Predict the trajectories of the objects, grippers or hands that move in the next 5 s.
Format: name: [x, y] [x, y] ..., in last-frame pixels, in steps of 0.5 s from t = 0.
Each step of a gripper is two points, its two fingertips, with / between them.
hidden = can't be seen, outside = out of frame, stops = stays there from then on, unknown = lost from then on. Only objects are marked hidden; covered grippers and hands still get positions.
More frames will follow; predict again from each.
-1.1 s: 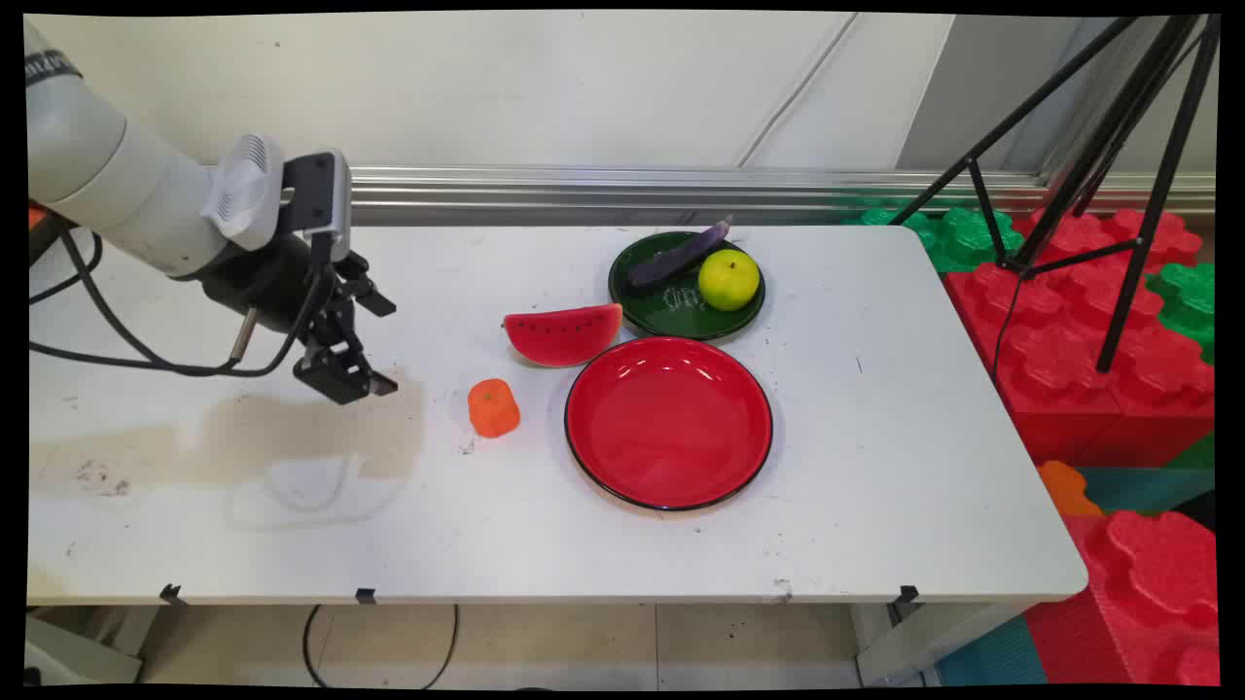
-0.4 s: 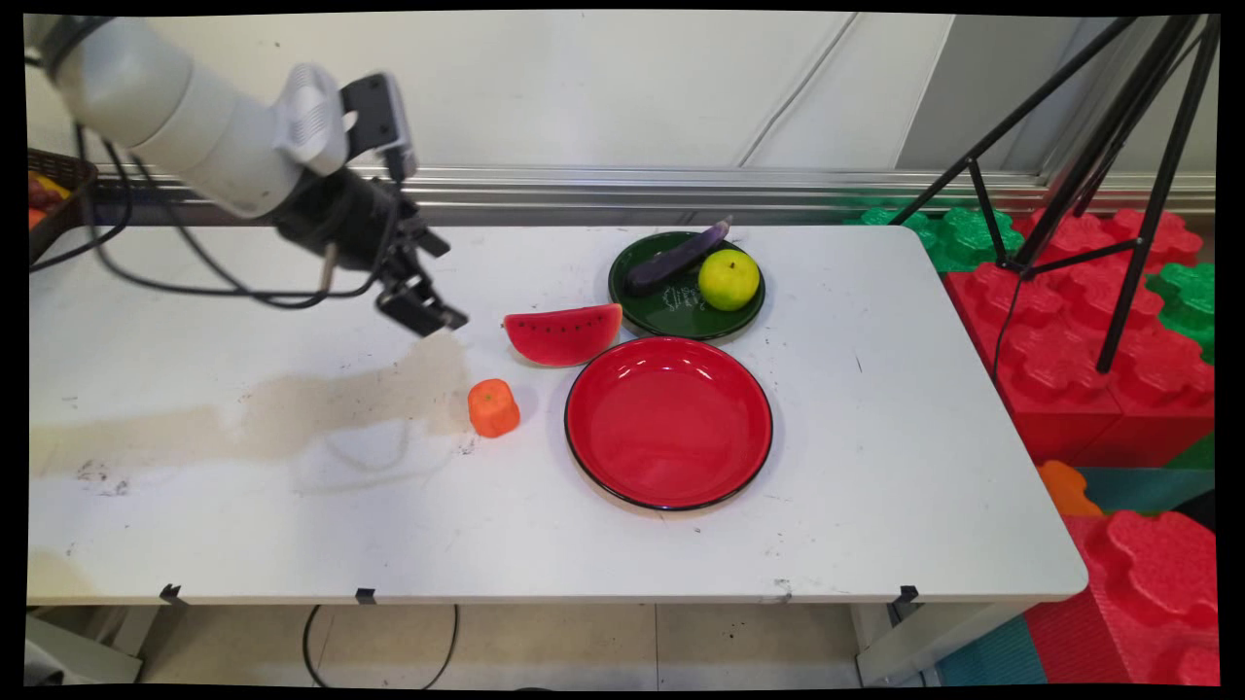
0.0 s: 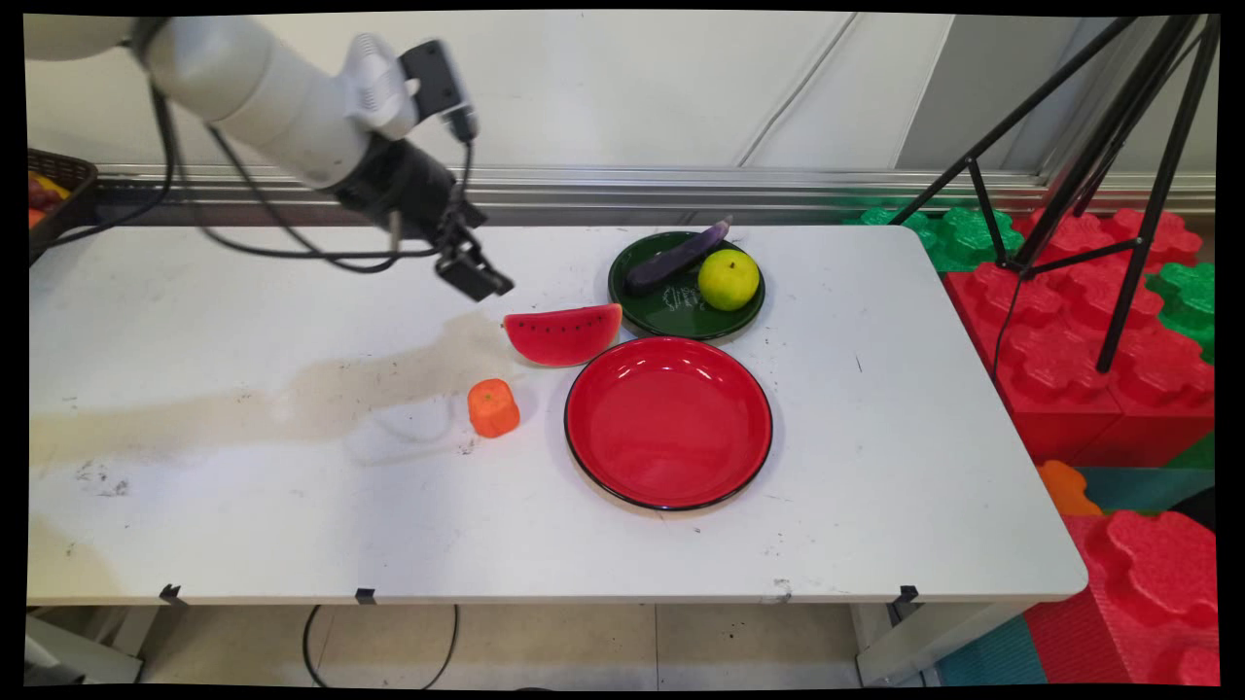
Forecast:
purple eggplant: [677, 259] [677, 259] [677, 259] [677, 259] [677, 259] [677, 259] [677, 257] [672, 246] [644, 222] [610, 196] [545, 206]
black two-finger gripper: [508, 288]/[484, 220] [562, 264]/[535, 205] [613, 257]/[590, 205] [647, 264]/[628, 215] [661, 274]/[648, 227] [672, 283]/[659, 238] [678, 275]/[666, 248] [676, 263]/[664, 238] [645, 241]/[633, 216] [607, 217]/[595, 192] [539, 227]/[529, 200]

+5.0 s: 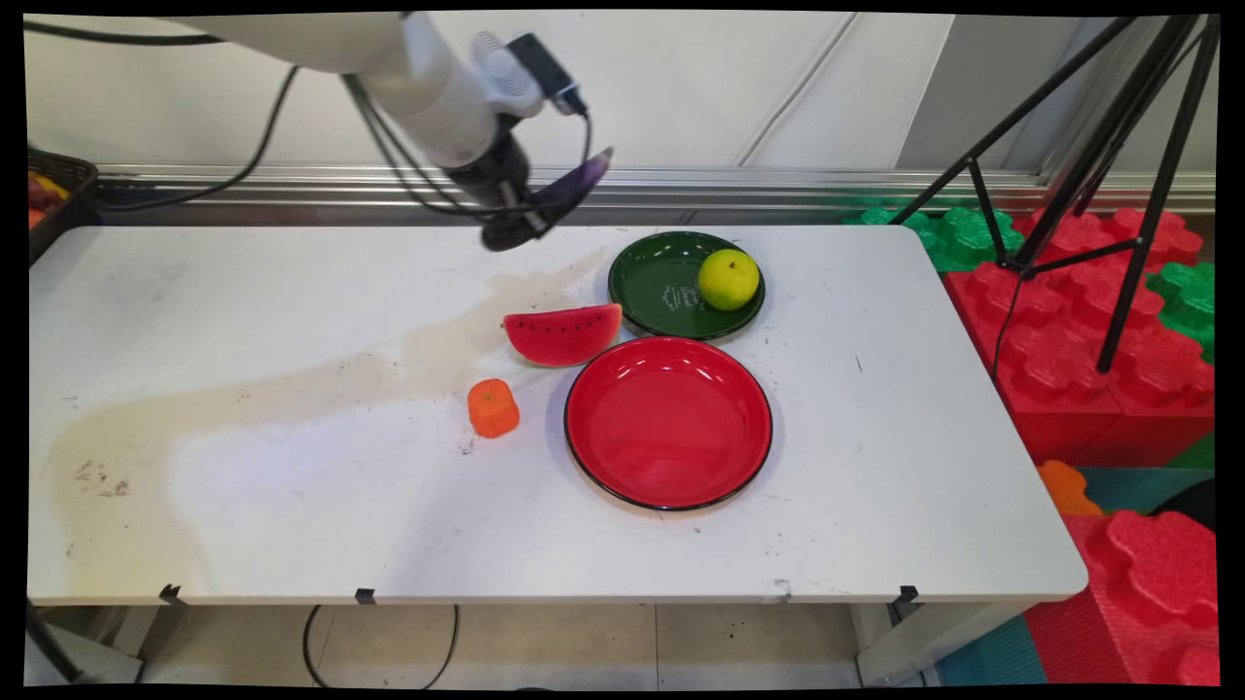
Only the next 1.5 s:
purple eggplant: [545, 206] [483, 236] [467, 263] [469, 276]
black two-finger gripper: [539, 227]/[529, 200] [477, 257]/[467, 229] [461, 281]/[451, 254] [463, 294]/[453, 266]

